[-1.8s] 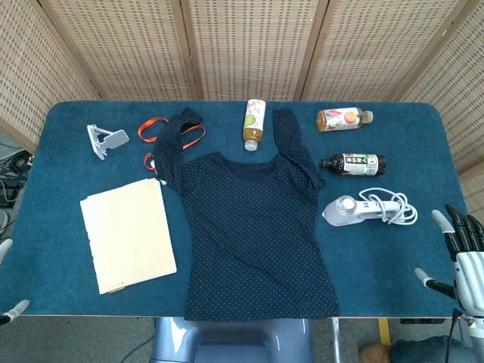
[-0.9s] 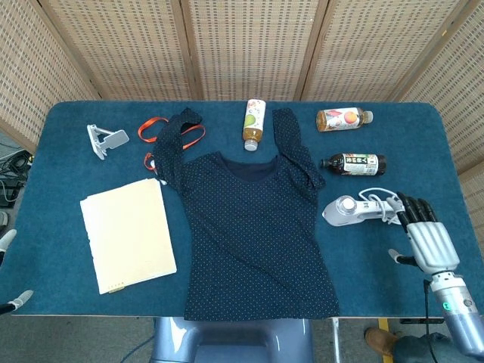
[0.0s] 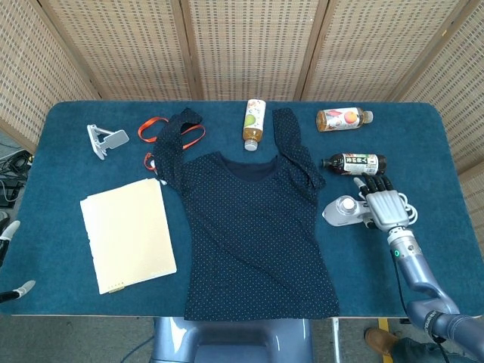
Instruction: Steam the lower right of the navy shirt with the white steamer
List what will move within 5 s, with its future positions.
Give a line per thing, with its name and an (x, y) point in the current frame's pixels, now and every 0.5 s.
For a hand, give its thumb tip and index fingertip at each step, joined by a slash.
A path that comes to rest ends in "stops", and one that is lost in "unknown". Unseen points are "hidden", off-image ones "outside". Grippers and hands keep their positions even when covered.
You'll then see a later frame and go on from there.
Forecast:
white handheld steamer: (365, 209) (363, 207) (359, 200) (367, 186) (358, 178) (312, 196) (267, 234) (260, 257) (278, 247) (299, 238) (293, 248)
left robot hand: (34, 282)/(19, 222) (35, 281)/(20, 221) (35, 281)/(19, 221) (36, 281)/(20, 221) (36, 281)/(21, 220) (36, 280)/(20, 220) (35, 279)/(20, 219) (37, 279)/(22, 220) (38, 280)/(24, 221) (43, 282)/(30, 222) (44, 282)/(31, 222)
right robot hand: (365, 220)/(355, 178) (364, 212)/(352, 168) (359, 204)/(352, 179) (370, 191)/(362, 168) (366, 184)/(355, 160) (319, 200)/(303, 179) (269, 235)/(252, 218) (262, 257)/(244, 242) (281, 249)/(263, 235) (303, 240)/(288, 226) (296, 250)/(280, 236)

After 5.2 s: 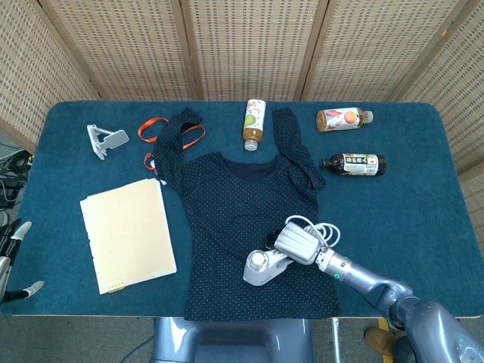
white handheld steamer: (284, 257) (269, 276) (292, 255) (307, 241) (289, 262) (280, 279) (303, 248) (312, 206) (294, 197) (286, 214) (278, 242)
right robot hand: (286, 259)/(268, 245) (271, 278)/(251, 267) (295, 257)/(278, 245) (311, 245)/(296, 229) (291, 264)/(272, 252) (283, 281)/(262, 271) (306, 251)/(290, 237) (315, 210)/(304, 192) (294, 200)/(284, 182) (281, 219)/(269, 201) (277, 247)/(264, 230)

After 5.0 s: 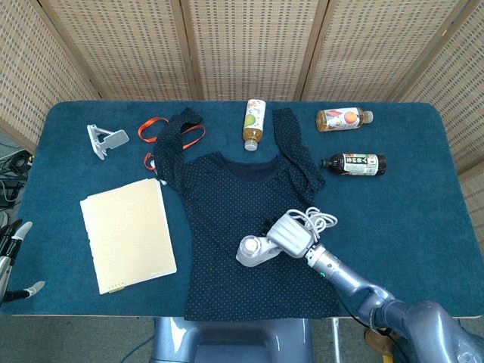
white handheld steamer: (278, 242) (273, 272) (281, 256) (298, 231) (290, 242) (278, 262) (285, 238) (337, 201) (359, 197) (358, 207) (358, 211)
right robot hand: (277, 247)/(264, 230) (273, 277)/(255, 263) (282, 260)/(265, 246) (298, 235)/(286, 216) (289, 247)/(275, 230) (279, 267)/(261, 252) (287, 243)/(271, 227) (336, 206)/(323, 187) (356, 201)/(345, 179) (355, 211)/(340, 176) (365, 227)/(344, 185)

